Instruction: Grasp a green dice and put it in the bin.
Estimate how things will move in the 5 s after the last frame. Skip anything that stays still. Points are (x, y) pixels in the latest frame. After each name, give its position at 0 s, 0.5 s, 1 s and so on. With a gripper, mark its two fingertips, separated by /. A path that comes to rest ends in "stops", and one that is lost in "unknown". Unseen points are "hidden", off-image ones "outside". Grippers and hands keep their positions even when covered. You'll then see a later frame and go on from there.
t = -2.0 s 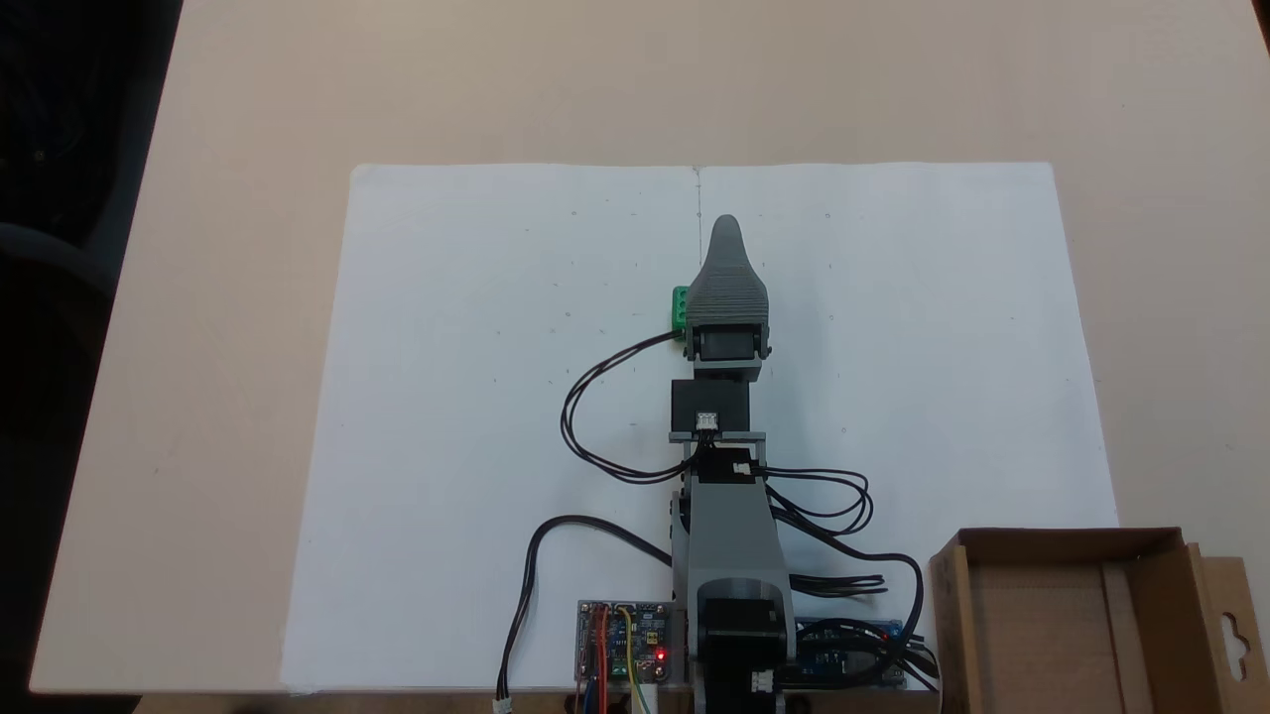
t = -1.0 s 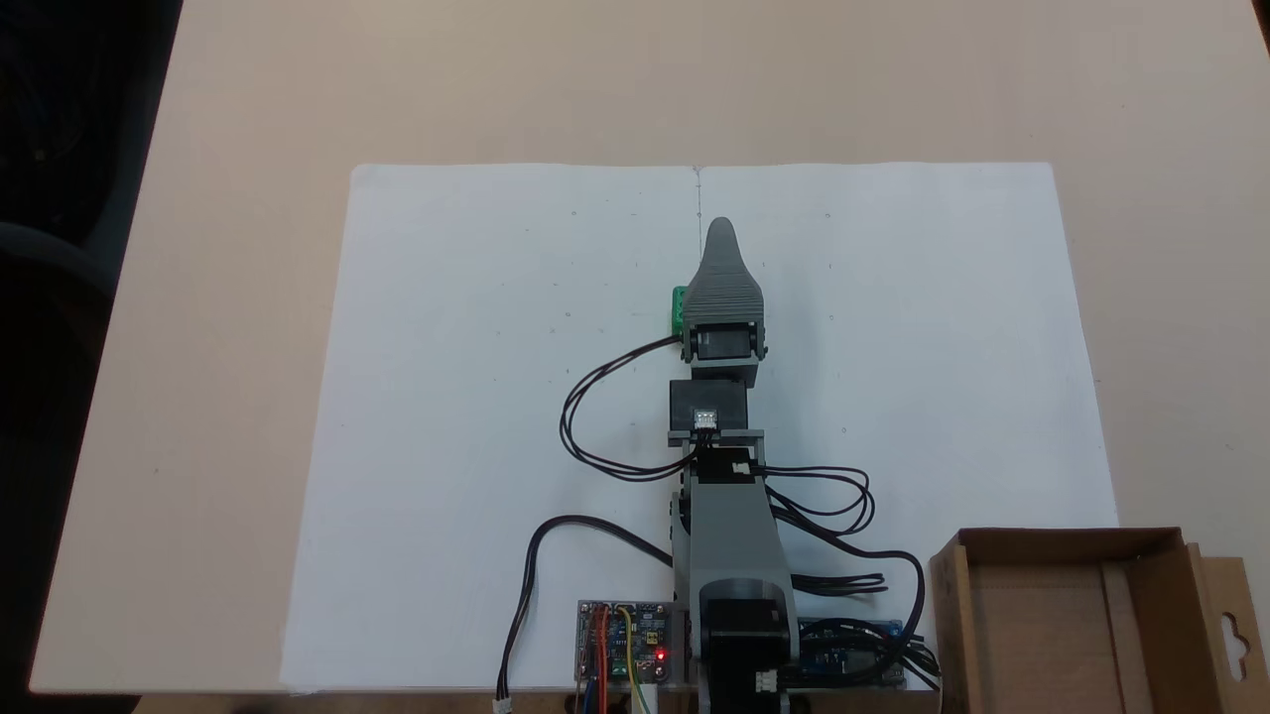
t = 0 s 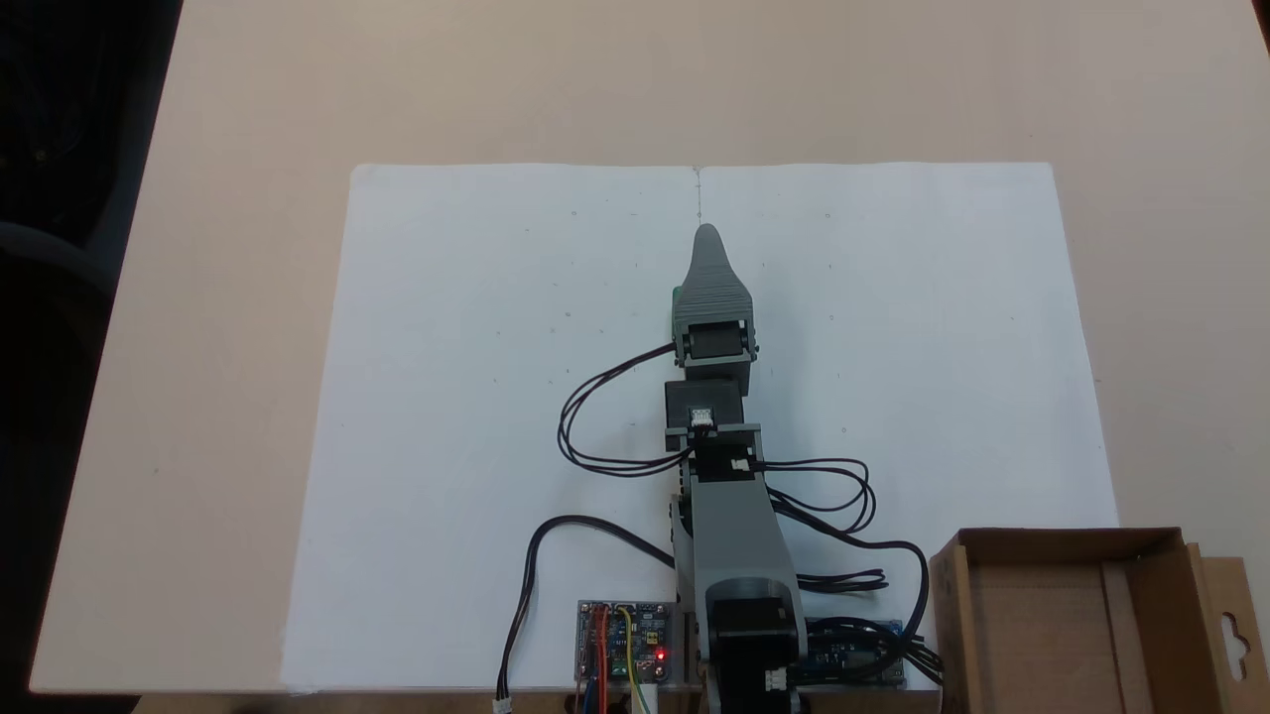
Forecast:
gripper: (708, 225)/(705, 261) (720, 198)/(719, 260) (717, 219)/(719, 289) (713, 226)/(708, 291) (714, 235)/(706, 298) (707, 251)/(701, 313) (703, 265)/(696, 323) (703, 277)/(693, 332) (701, 279)/(691, 333) (700, 283)/(691, 332) (696, 296)/(690, 328)

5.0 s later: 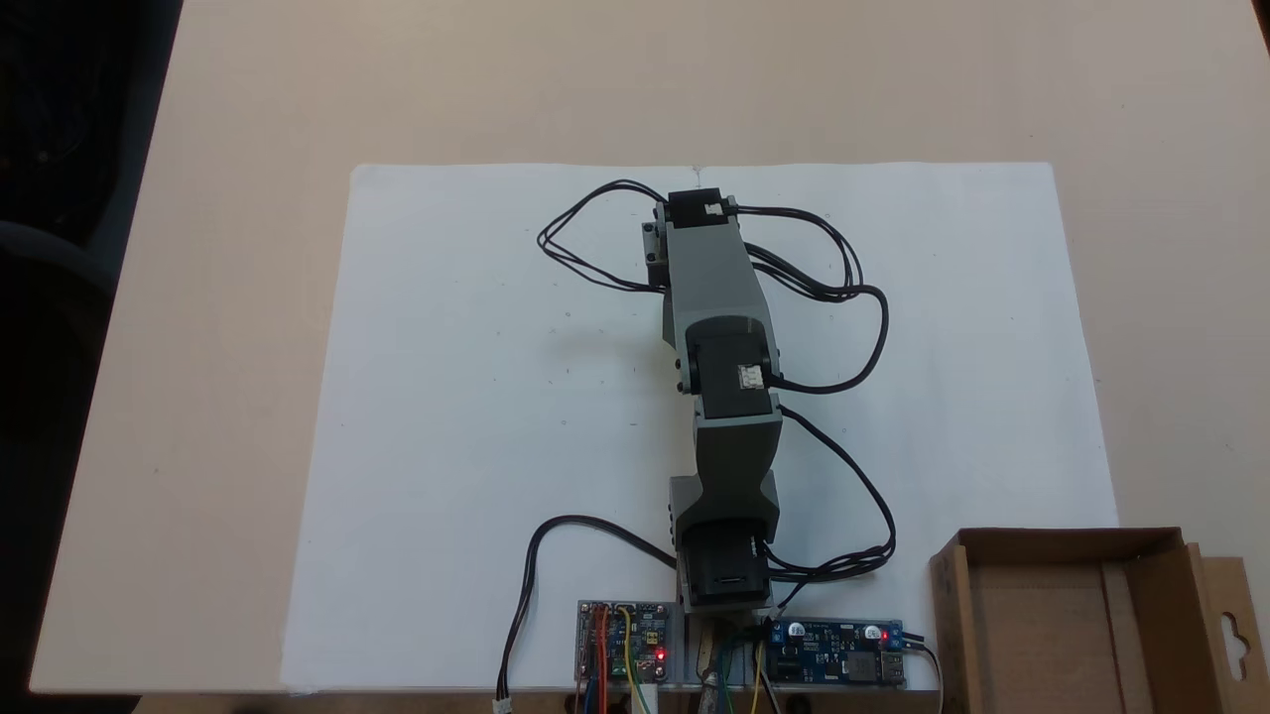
green dice: hidden hidden hidden hidden hidden hidden hidden hidden (1083, 621) (1060, 633) (1054, 637)
gripper: (696, 296)/(690, 328) (699, 292)/(693, 324) (701, 285)/(694, 317) (709, 284)/(702, 313) (850, 199)/(830, 228) (1015, 266)/(982, 289) (1176, 406)/(1133, 419) (1200, 599)/(1153, 602) (1119, 623)/(1073, 628) (1207, 600)/(1127, 615) outside/(1240, 252)

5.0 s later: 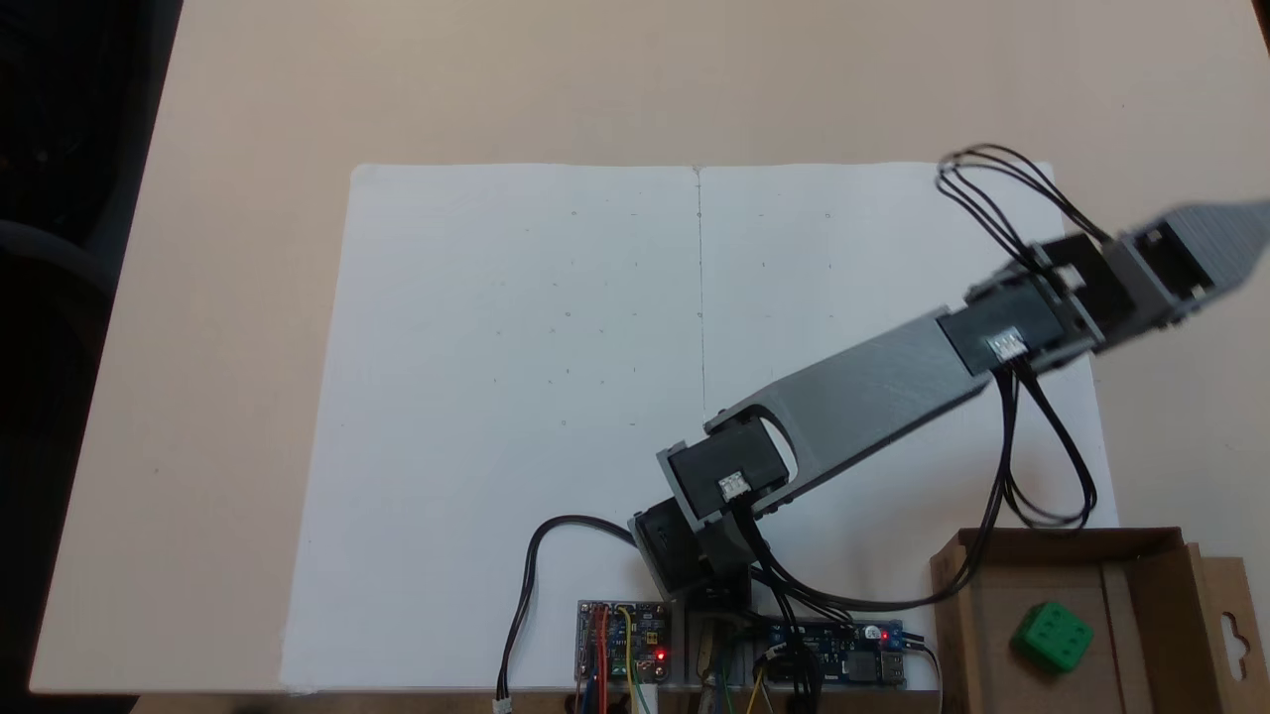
gripper: outside/(1240, 252) outside/(906, 55) (733, 88)/(724, 154) (715, 208)/(715, 266) (715, 253)/(719, 300) (713, 231)/(717, 264) (726, 230)/(725, 244) (728, 230)/(726, 244) (725, 229)/(724, 256) stops

